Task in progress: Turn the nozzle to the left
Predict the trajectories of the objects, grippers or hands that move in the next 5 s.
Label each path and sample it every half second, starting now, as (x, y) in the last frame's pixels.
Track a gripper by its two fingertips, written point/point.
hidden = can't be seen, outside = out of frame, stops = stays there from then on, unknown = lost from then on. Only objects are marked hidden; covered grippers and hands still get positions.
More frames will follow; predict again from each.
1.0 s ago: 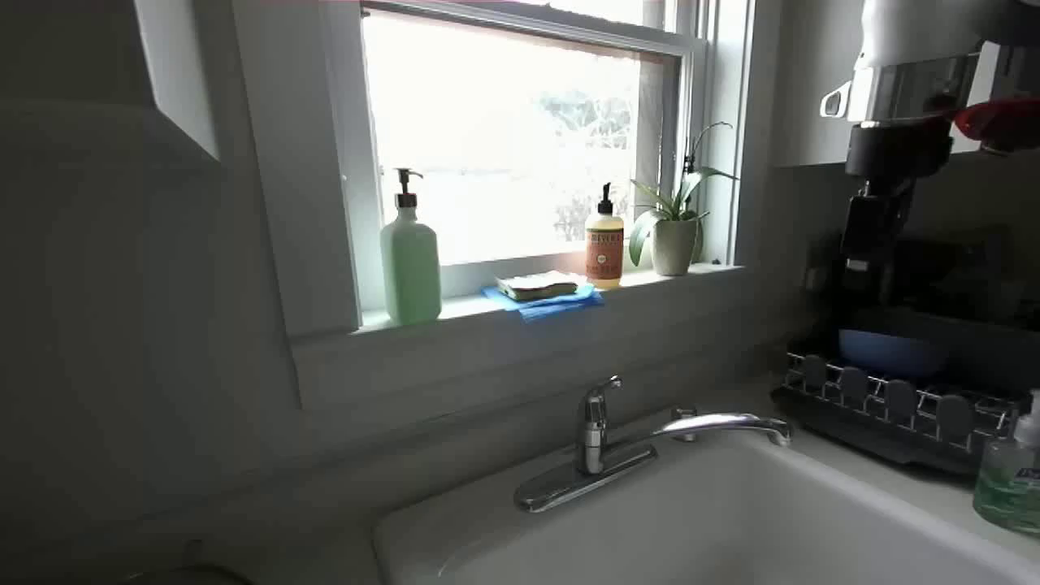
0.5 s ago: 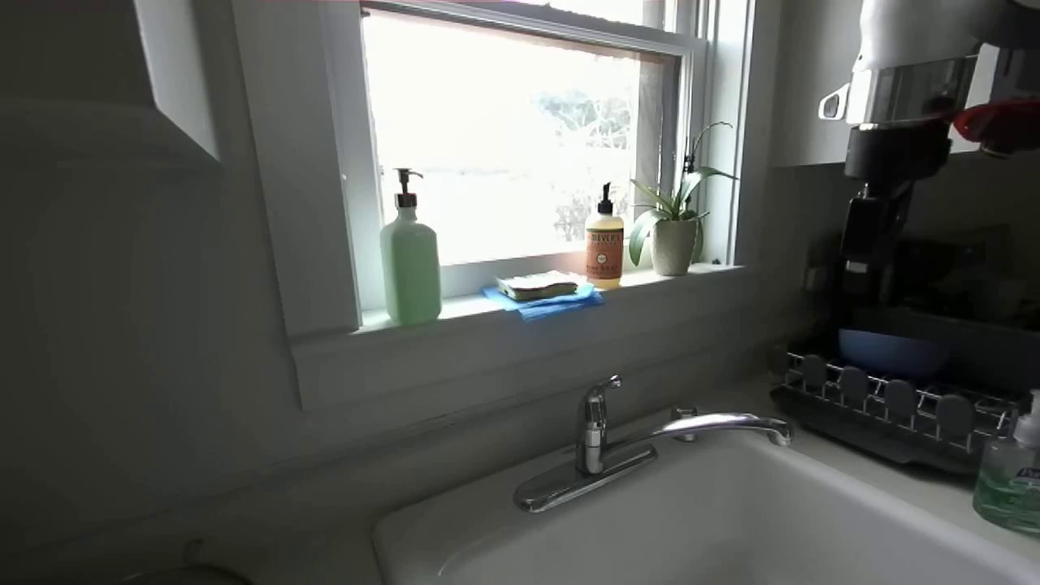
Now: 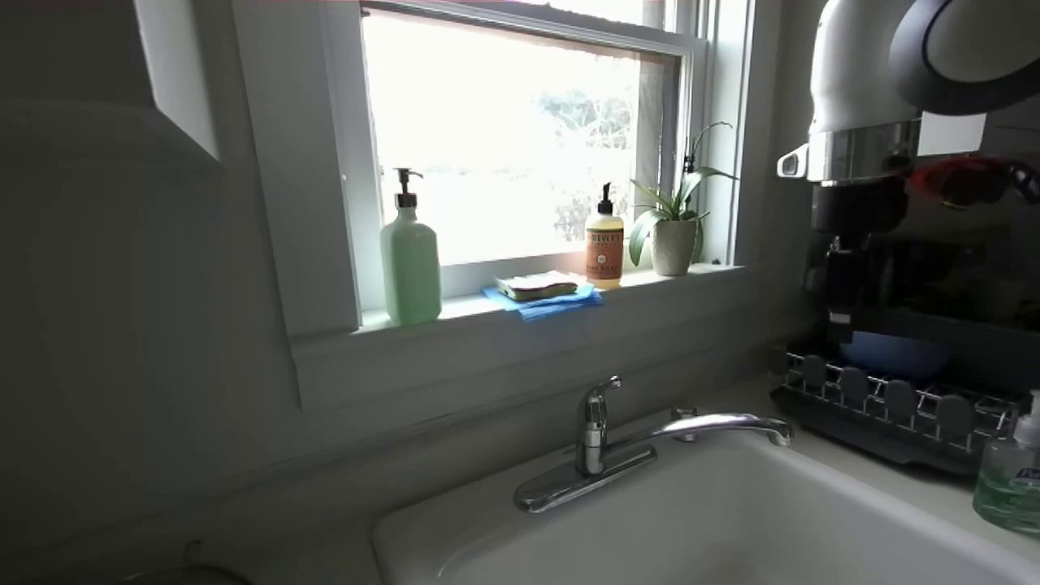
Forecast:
chrome faucet nozzle: (700, 429) (700, 429) (700, 429) (700, 429) (700, 429) (699, 438) (684, 452) (654, 465) (611, 474) (594, 476) (588, 476)
gripper: (852, 312)/(841, 339) (807, 364)/(801, 391) (763, 402)/(759, 428) (740, 428)/(733, 454) (737, 441)/(723, 464) (735, 472)/(708, 498) (719, 495)/(674, 523) (683, 510)/(623, 536) (630, 515)/(560, 538) (606, 511)/(534, 533) (611, 492)/(541, 519)

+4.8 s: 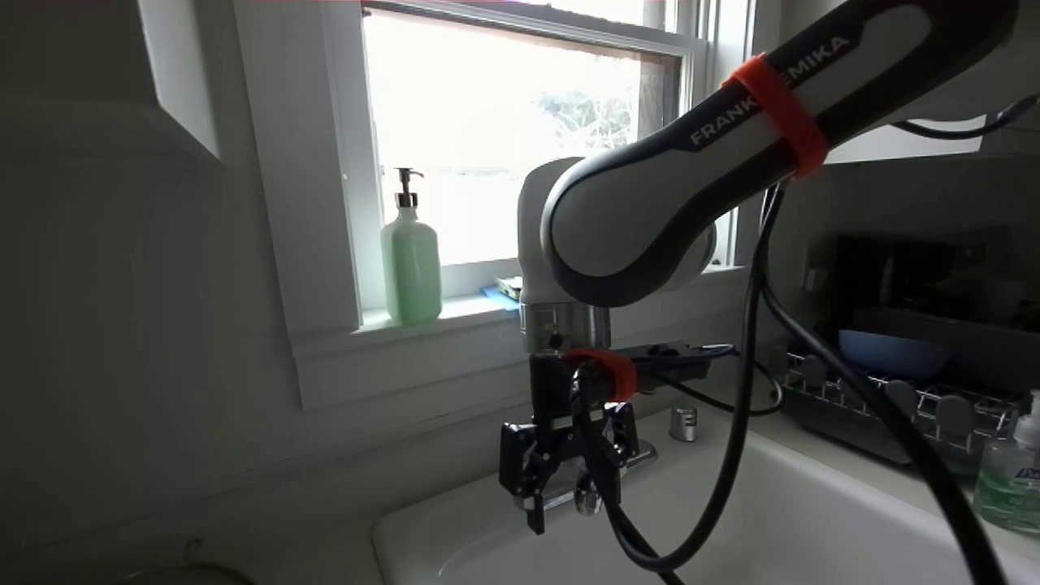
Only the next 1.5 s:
gripper: (610, 502)/(540, 528) (609, 460)/(538, 487) (625, 386)/(555, 413) (647, 327)/(575, 351)

